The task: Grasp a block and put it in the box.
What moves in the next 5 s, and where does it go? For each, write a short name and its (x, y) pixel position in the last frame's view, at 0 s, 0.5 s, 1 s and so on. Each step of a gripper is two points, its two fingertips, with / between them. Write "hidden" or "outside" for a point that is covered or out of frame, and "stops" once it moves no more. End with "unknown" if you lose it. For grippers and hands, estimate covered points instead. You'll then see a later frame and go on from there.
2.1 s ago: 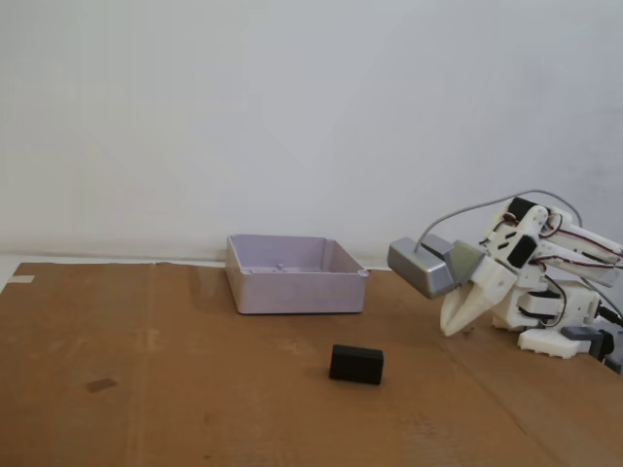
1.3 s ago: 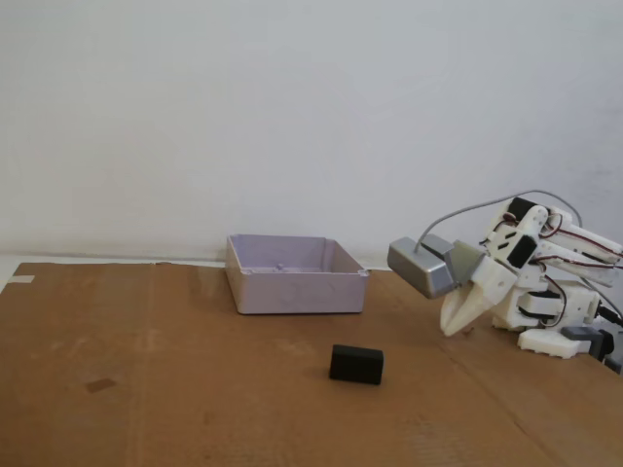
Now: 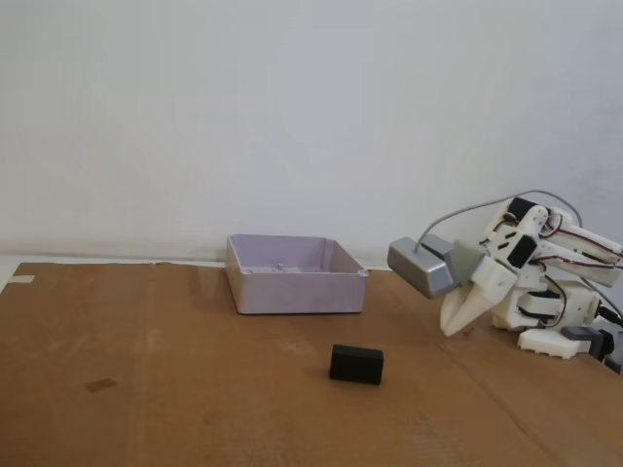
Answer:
gripper: (441, 329)/(441, 329) (441, 329)/(441, 329) (428, 321)/(428, 321) (416, 308)/(416, 308) (421, 302)/(421, 302) (409, 272)/(409, 272) (390, 260)/(390, 260) (369, 257)/(369, 257) (359, 257)/(359, 257) (366, 285)/(366, 285) (357, 293)/(357, 293)

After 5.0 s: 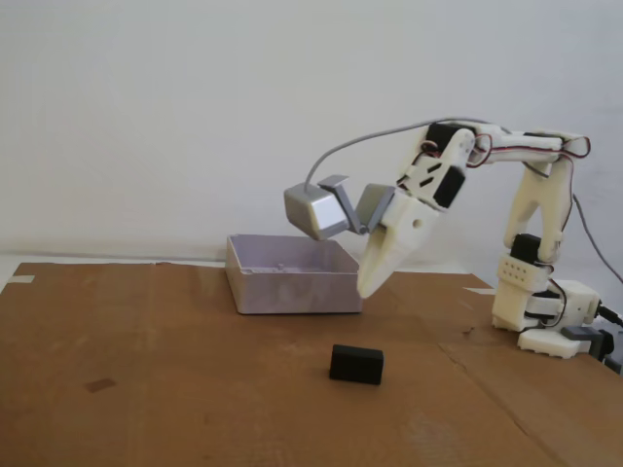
gripper: (357, 293)/(357, 293) (351, 302)/(351, 302) (351, 331)/(323, 317) (357, 342)/(323, 326) (359, 342)/(324, 324) (349, 336)/(315, 315) (356, 336)/(302, 304) (371, 365)/(310, 337) (374, 376)/(312, 350) (368, 379)/(307, 352) (352, 379)/(294, 351)

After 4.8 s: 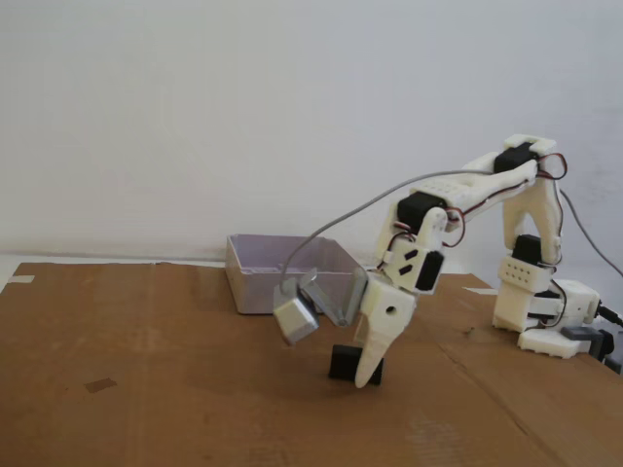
black block: (356, 364) (356, 364) (356, 365) (356, 364) (355, 360) (354, 362) (353, 363) (351, 363) (348, 354) (333, 320) (318, 277)
gripper: (358, 384)/(298, 356) (347, 376)/(290, 347) (354, 381)/(297, 355) (354, 381)/(297, 355) (349, 380)/(315, 364) (350, 380)/(335, 373) (350, 380)/(336, 373) (347, 378)/(332, 371) (343, 375)/(329, 367) (327, 332)/(314, 323) (305, 280)/(294, 270)

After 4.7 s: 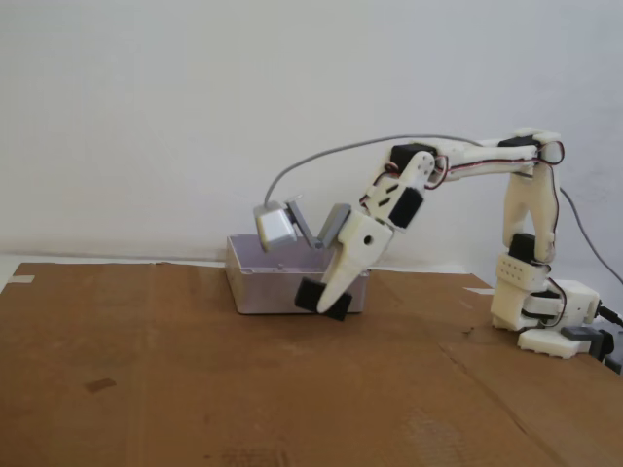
black block: (323, 300) (314, 261) (305, 223) (302, 207) (307, 226) (306, 236) (300, 245) (301, 262) (304, 274) stops
gripper: (318, 313)/(305, 304) (300, 263)/(289, 252) (290, 218)/(282, 207) (292, 201)/(286, 191) (304, 228)/(298, 219) (297, 239)/(292, 230) (290, 247)/(285, 238) (292, 266)/(287, 257) (297, 278)/(292, 270) (296, 278)/(289, 267) (297, 277)/(278, 248)

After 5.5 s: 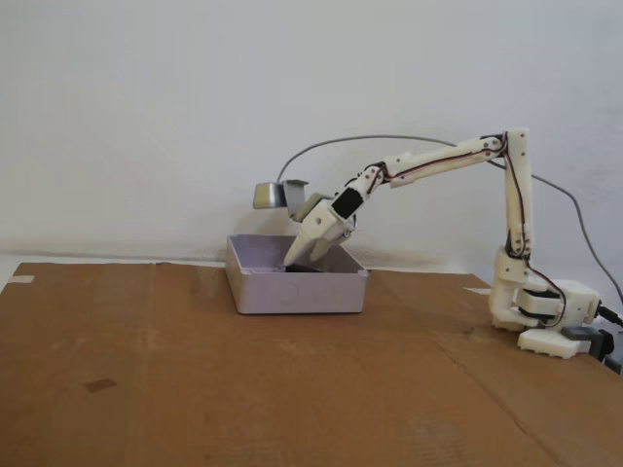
gripper: (287, 261)/(269, 228) (286, 260)/(268, 227) (283, 243)/(267, 208) (278, 223)/(265, 186) (269, 199)/(261, 167) (275, 172)/(275, 171) (290, 160)/(290, 160) (320, 181)/(320, 181) (350, 196)/(350, 196) (371, 224)/(371, 224) (380, 236)/(380, 236)

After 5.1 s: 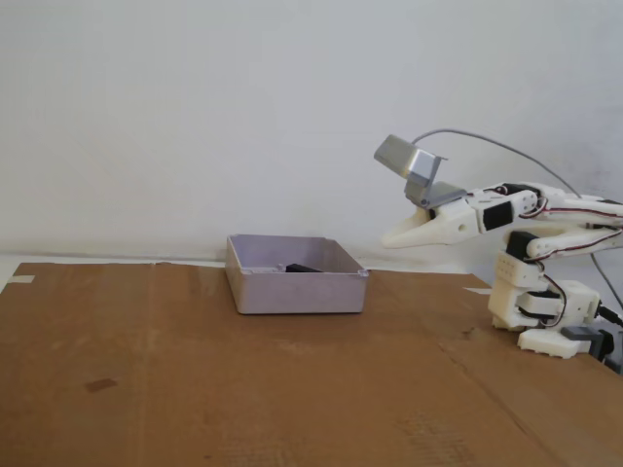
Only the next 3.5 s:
gripper: (381, 238)/(381, 238) (384, 237)/(384, 237) (386, 233)/(386, 233) (394, 273)/(394, 273) (411, 302)/(411, 302) (439, 328)/(439, 328) stops

